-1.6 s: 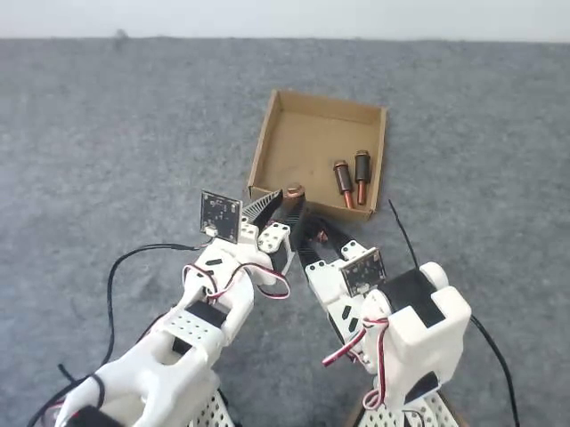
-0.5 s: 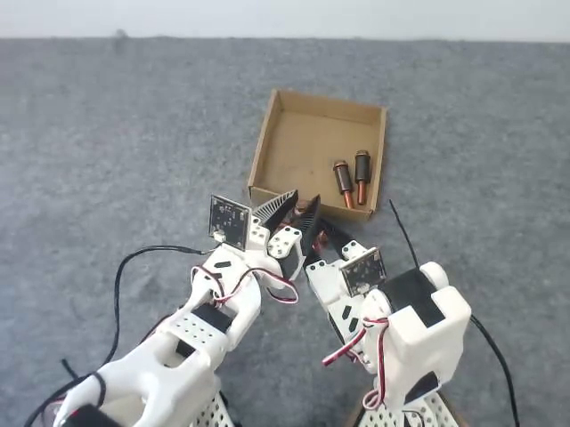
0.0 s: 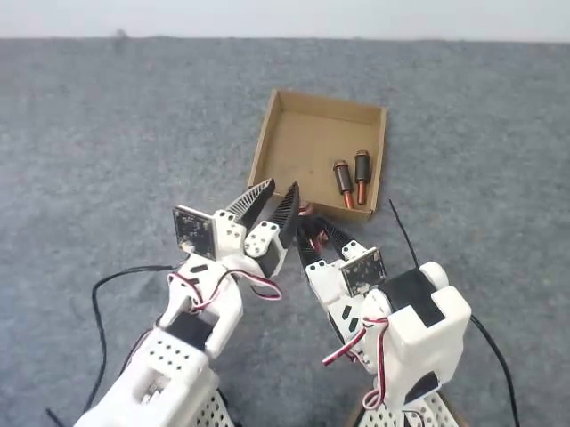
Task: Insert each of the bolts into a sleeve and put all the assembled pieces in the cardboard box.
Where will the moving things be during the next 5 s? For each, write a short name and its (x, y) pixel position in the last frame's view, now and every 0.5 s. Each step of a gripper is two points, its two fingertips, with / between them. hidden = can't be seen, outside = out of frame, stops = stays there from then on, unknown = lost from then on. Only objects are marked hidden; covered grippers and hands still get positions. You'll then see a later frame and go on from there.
copper bolt: (313, 227) (318, 222) (322, 217) (325, 207) (324, 188) (333, 157) (332, 161) (329, 168) (331, 173) hidden (331, 173)
black sleeve: (312, 223) (317, 218) (321, 212) (324, 202) (321, 182) (330, 148) (329, 151) (327, 158) (330, 165) hidden (330, 165)
left gripper: (273, 180)/(297, 182) (228, 206)/(244, 207) (183, 233)/(191, 231) (169, 244)/(175, 242) (169, 246)/(175, 244) (169, 246)/(175, 244) (169, 246)/(175, 244) (169, 246)/(175, 244) (167, 246)/(172, 244) (152, 249)/(159, 246) (134, 251)/(141, 248)
right gripper: (302, 222)/(317, 218) (307, 218)/(324, 213) (312, 213)/(330, 207) (314, 203)/(333, 197) (312, 186)/(329, 180) (322, 153)/(339, 148) (322, 159)/(338, 154) (319, 163)/(337, 159) (317, 164)/(338, 157) (301, 182)/(321, 173) (266, 229)/(281, 213)

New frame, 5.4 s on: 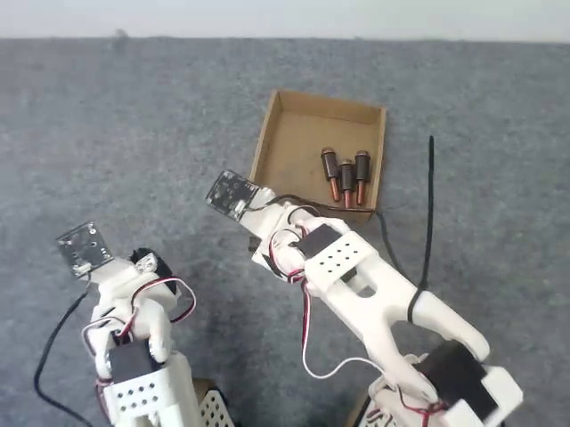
left gripper: (134, 251)/(141, 248) (134, 251)/(141, 248) (134, 251)/(141, 248) (134, 251)/(141, 248) (134, 251)/(141, 248) (134, 251)/(141, 248) (134, 251)/(141, 248) (135, 250)/(142, 248) (137, 250)/(143, 248) (139, 249)/(145, 247) (146, 247)/(152, 245)
right gripper: (264, 247)/(275, 230) (265, 255)/(269, 234) (263, 256)/(265, 235) (262, 253)/(265, 236) (264, 249)/(267, 235) (269, 244)/(274, 230) (273, 238)/(281, 224) (311, 239)/(321, 229) (371, 245)/(383, 240) (431, 251)/(446, 251) (450, 267)/(467, 269)

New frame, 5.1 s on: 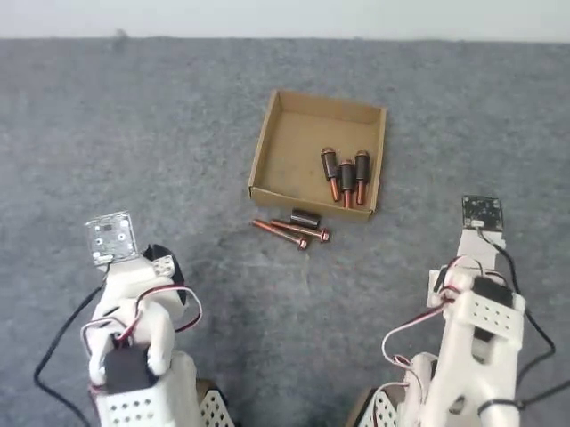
copper bolt: (281, 234) (281, 234) (281, 234) (281, 234) hidden hidden hidden hidden hidden (290, 265) (263, 270)
left gripper: (148, 246)/(154, 245) (134, 236)/(144, 233) (177, 234)/(188, 238) (237, 240)/(245, 254) (280, 237)/(279, 255) (287, 223)/(286, 242) (287, 224)/(286, 242) (291, 231)/(289, 242) (293, 239)/(294, 248) (294, 250)/(301, 258) (265, 258)/(274, 265)

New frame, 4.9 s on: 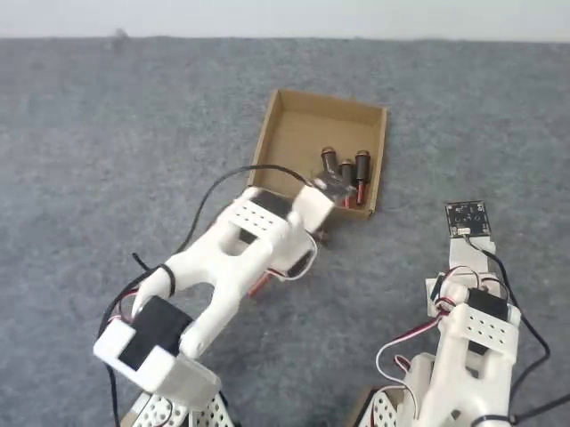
black sleeve: hidden hidden hidden hidden hidden hidden hidden (314, 178) (314, 186) (319, 194) (324, 202)
copper bolt: (270, 274) (236, 254) (208, 247) (186, 250) (164, 254) (164, 254) (164, 254) (164, 254) (164, 254) (168, 240) (174, 222)
left gripper: (273, 262)/(281, 270) (233, 242)/(243, 245) (203, 236)/(214, 236) (180, 240)/(191, 239) (157, 244)/(167, 242) (157, 244)/(167, 242) (157, 244)/(167, 242) (157, 244)/(167, 242) (157, 244)/(167, 242) (161, 230)/(172, 228) (167, 212)/(178, 211)
right gripper: (451, 279)/(467, 279) (451, 279)/(467, 279) (426, 265)/(441, 263) (384, 241)/(399, 236) (342, 217)/(357, 208) (327, 201)/(344, 193) (313, 185)/(330, 178) (304, 178)/(323, 172) (304, 186)/(323, 180) (309, 194)/(328, 188) (314, 202)/(333, 197)

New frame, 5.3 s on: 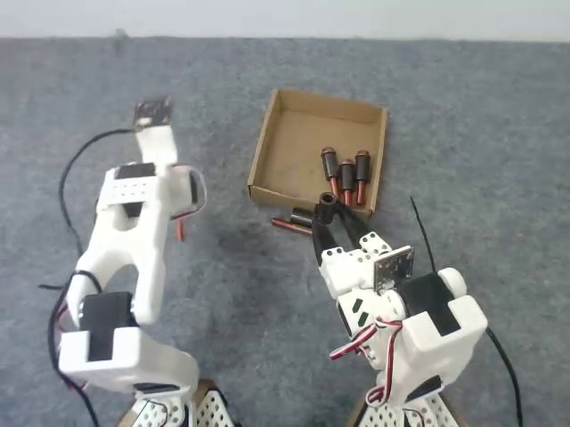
copper bolt: (177, 212) (209, 177) hidden hidden (311, 140) (326, 157) (333, 163) (332, 172) (330, 181) (330, 191) (329, 199)
left gripper: (171, 202)/(182, 201) (216, 159)/(227, 159) (247, 140)/(257, 141) (277, 128)/(288, 130) (306, 123)/(317, 125) (323, 141)/(335, 143) (331, 147)/(343, 150) (329, 158)/(340, 161) (328, 169)/(338, 172) (326, 179)/(337, 182) (323, 187)/(336, 189)

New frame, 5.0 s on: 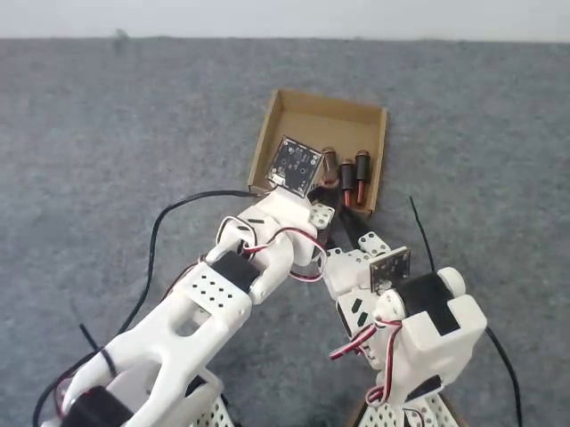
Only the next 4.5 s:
copper bolt: (329, 199) (326, 201) (326, 201) (326, 202) (327, 207) (328, 212) (328, 212) (328, 213) (328, 213) (328, 219)
left gripper: (323, 187)/(336, 189) (320, 187)/(332, 190) (320, 187)/(332, 190) (317, 185)/(333, 190) (311, 184)/(334, 194) (288, 191)/(312, 198) (230, 196)/(253, 196) (172, 201)/(195, 195) (136, 222)/(145, 218) (136, 233)/(142, 230)

